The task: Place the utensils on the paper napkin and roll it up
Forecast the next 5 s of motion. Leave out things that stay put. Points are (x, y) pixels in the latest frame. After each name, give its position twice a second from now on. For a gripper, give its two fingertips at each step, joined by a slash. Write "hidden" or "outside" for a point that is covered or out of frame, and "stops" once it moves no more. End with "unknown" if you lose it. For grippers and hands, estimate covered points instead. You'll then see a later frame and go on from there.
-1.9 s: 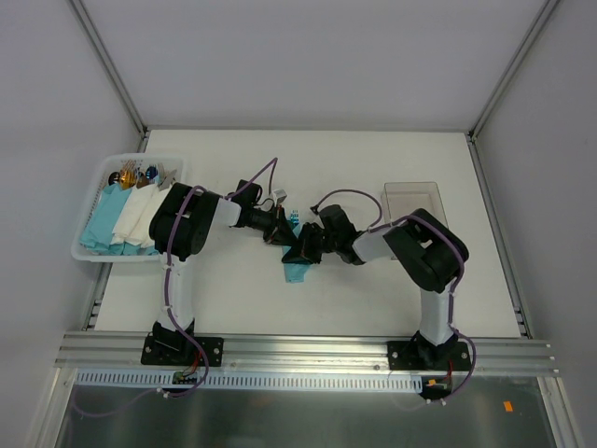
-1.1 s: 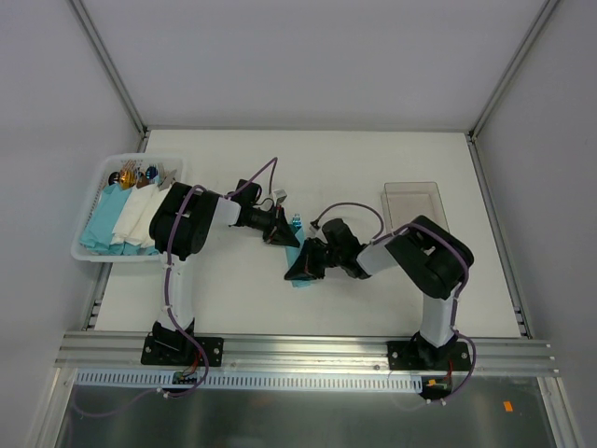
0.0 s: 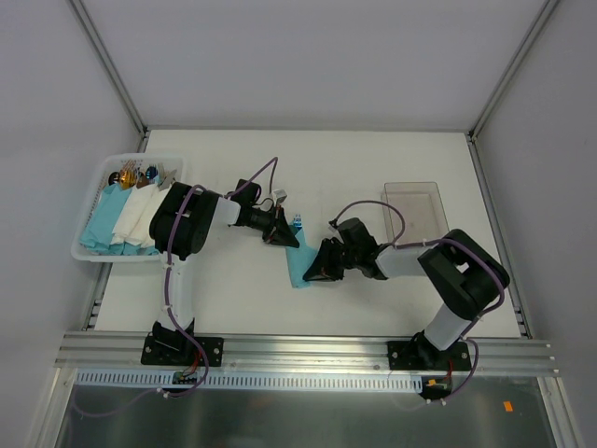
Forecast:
teal paper napkin: (300, 258) (297, 257) (295, 255) (293, 255) (292, 255) (292, 255) (288, 229) (281, 202) (276, 195) stops
shiny blue fork: (298, 247) (294, 246) (292, 246) (290, 246) (290, 246) (290, 246) (285, 220) (277, 193) stops
teal spoon: (297, 253) (293, 253) (290, 253) (288, 253) (288, 253) (288, 253) (282, 228) (274, 202) stops
robot's left gripper: (298, 244)/(299, 244) (288, 240)/(292, 236) (275, 248)/(281, 242) (278, 244)/(284, 237) (286, 251)/(292, 245) (290, 252)/(290, 251) (288, 238)/(288, 237) (276, 195)/(276, 195) stops
robot's right gripper: (304, 277)/(305, 278) (301, 276)/(303, 277) (299, 276)/(300, 277) (297, 276)/(298, 276) (296, 276)/(297, 276) (296, 276)/(297, 276) (309, 257)/(312, 258) (310, 222)/(314, 221) (288, 222)/(298, 218) (283, 220)/(295, 215) (275, 222)/(287, 216)

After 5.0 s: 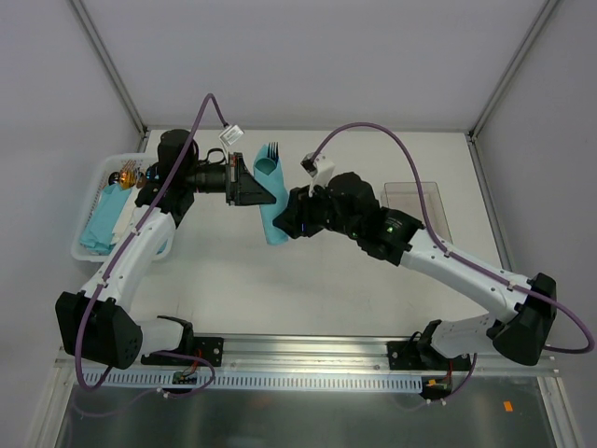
robot's right gripper: (275, 222)/(286, 216) (274, 223)/(286, 216) (275, 219)/(283, 215) (277, 219)/(278, 218) (280, 219)/(280, 219) (277, 216)/(278, 216) (272, 216)/(272, 216) (272, 217)/(273, 217) (279, 220)/(284, 217) (283, 202)/(287, 199) (281, 197)/(286, 195)

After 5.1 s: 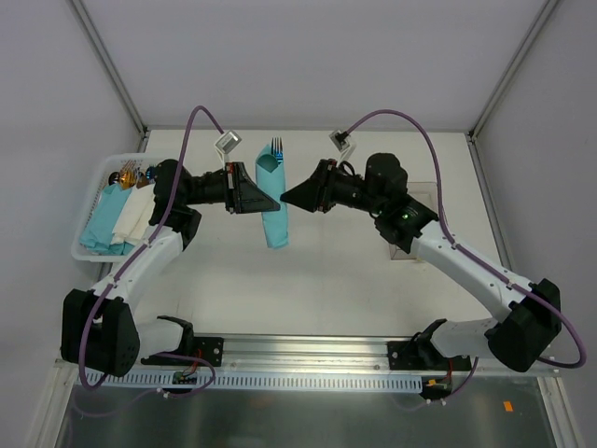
teal paper napkin: (271, 197) (271, 199) (272, 201) (273, 200) (273, 199) (273, 195) (271, 192) (265, 188) (243, 185) (208, 182) (201, 175)
shiny blue fork: (277, 189) (276, 192) (277, 194) (277, 194) (278, 192) (278, 189) (276, 185) (269, 181) (247, 179) (211, 173) (204, 168)
teal spoon: (272, 199) (271, 202) (272, 203) (273, 203) (273, 201) (273, 197) (271, 194) (265, 190) (243, 188) (208, 182) (201, 175)
robot's left gripper: (280, 205)/(280, 205) (279, 207)/(279, 207) (280, 208)/(280, 208) (280, 208)/(280, 208) (281, 205)/(281, 206) (280, 202)/(280, 202) (279, 200)/(279, 200) (276, 196)/(276, 196) (248, 190)/(248, 190) (218, 187)/(218, 186) (215, 185)/(216, 185)
robot's right gripper: (282, 196)/(287, 194) (281, 189)/(281, 189) (281, 194)/(283, 194) (281, 202)/(285, 202) (280, 206)/(285, 205) (278, 214)/(283, 212) (278, 219)/(280, 218) (277, 227)/(277, 227) (277, 231)/(284, 227) (283, 232)/(290, 229) (287, 230)/(294, 228)

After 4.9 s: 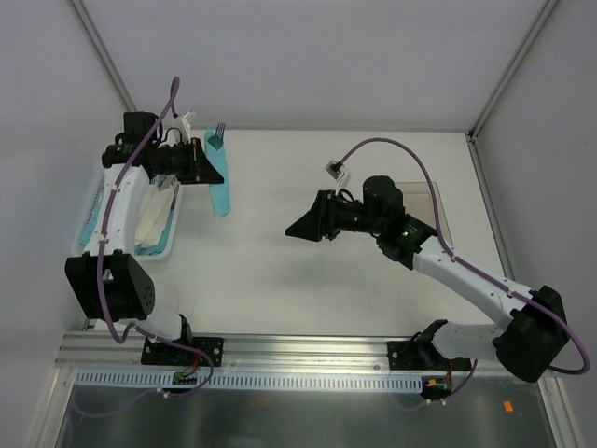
teal paper napkin: (217, 174) (164, 180) (158, 198) (158, 212) (162, 217) stops
shiny blue fork: (220, 166) (167, 173) (161, 194) (161, 207) (164, 212) stops
teal spoon: (218, 174) (164, 180) (158, 199) (158, 212) (162, 217) stops
robot's left gripper: (223, 179)/(223, 179) (165, 186)/(166, 186) (156, 208)/(157, 208) (163, 217)/(163, 217) (166, 220)/(167, 220) (168, 221)/(170, 220) (169, 223)/(174, 221) (157, 223)/(177, 217) (144, 202)/(167, 200) (150, 193)/(159, 191) (162, 207)/(166, 204)

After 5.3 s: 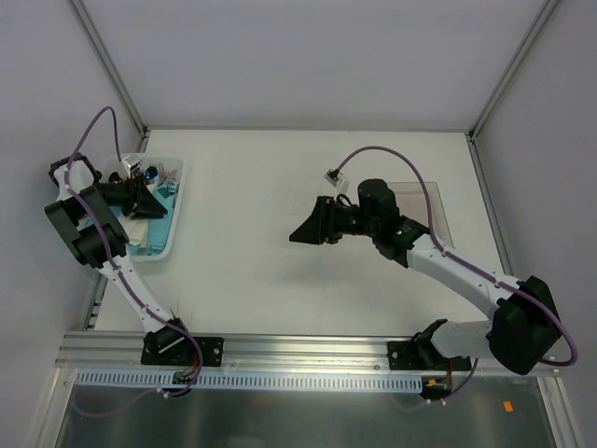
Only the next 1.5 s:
robot's left gripper: (163, 214)/(167, 210) (148, 197)/(163, 191) (182, 171)/(204, 181) (237, 204)/(259, 220)
robot's right gripper: (290, 237)/(298, 236) (291, 238)/(299, 237) (306, 231)/(325, 226) (340, 237)/(367, 234)

